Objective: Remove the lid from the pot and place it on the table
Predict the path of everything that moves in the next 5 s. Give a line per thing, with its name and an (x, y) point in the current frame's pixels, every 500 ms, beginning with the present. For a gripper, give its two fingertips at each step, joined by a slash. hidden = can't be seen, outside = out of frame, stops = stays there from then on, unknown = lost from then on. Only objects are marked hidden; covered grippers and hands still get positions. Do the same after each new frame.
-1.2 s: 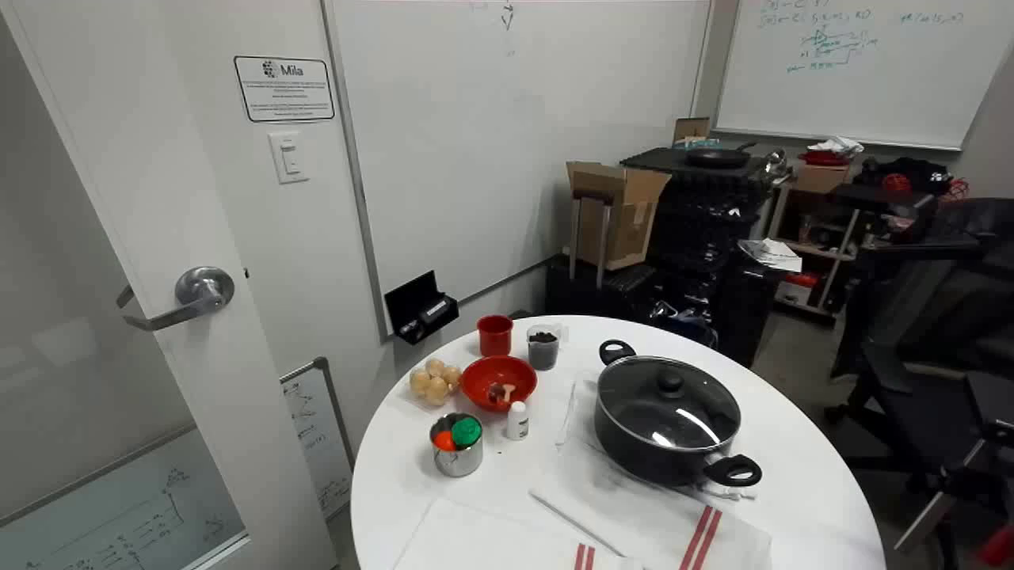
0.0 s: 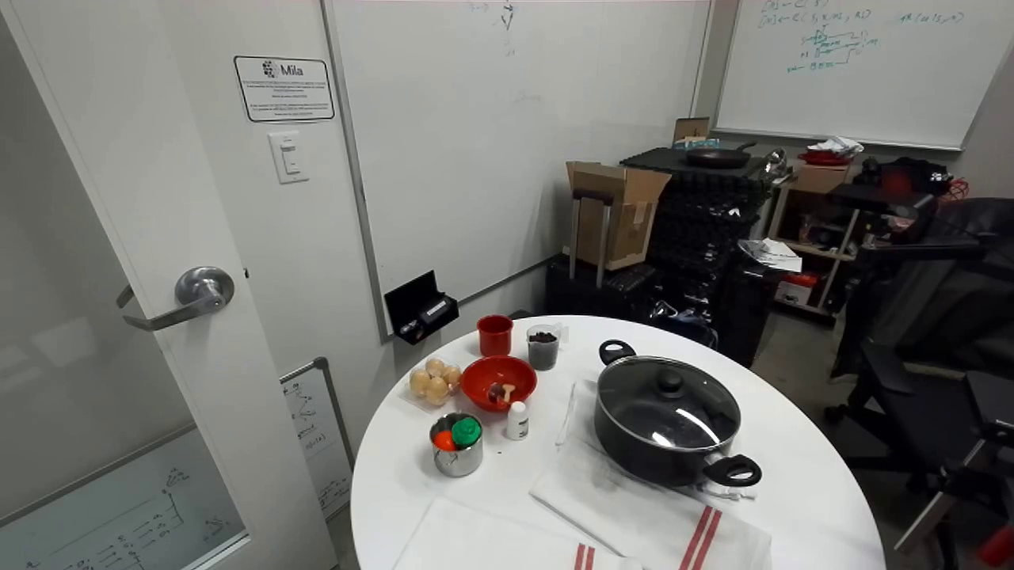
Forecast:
gripper: outside (902, 172)/(885, 172) (801, 233)/(762, 246) (751, 278)/(709, 294) (718, 322)/(675, 335) (701, 349)/(658, 359) (690, 365)/(648, 375) (686, 377)/(645, 387) (690, 380)/(648, 388) (681, 382)/(654, 388) (679, 381)/(656, 385)

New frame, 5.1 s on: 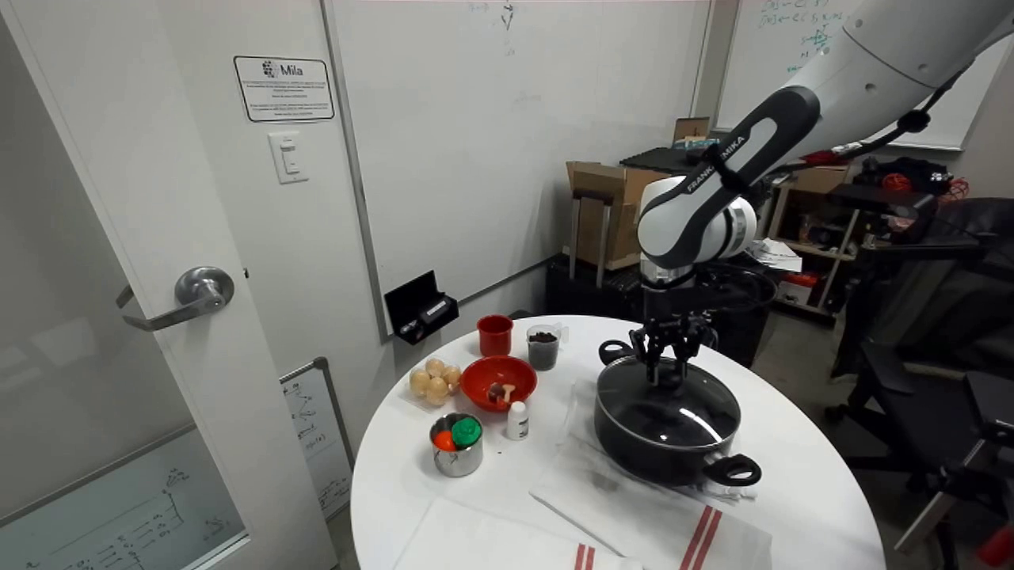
glass lid with black knob: (669, 402) (668, 381) (655, 359) (628, 361) (607, 379) (594, 404) (589, 437) (579, 481) (574, 521) (580, 546) (580, 551)
gripper: (679, 380)/(656, 384) (682, 361)/(659, 365) (667, 332)/(644, 336) (636, 330)/(617, 341) (607, 347)/(592, 367) (598, 354)/(584, 376) (588, 396)/(576, 420) (570, 445)/(559, 472) (571, 485)/(563, 514) (575, 513)/(569, 544) (577, 521)/(570, 551)

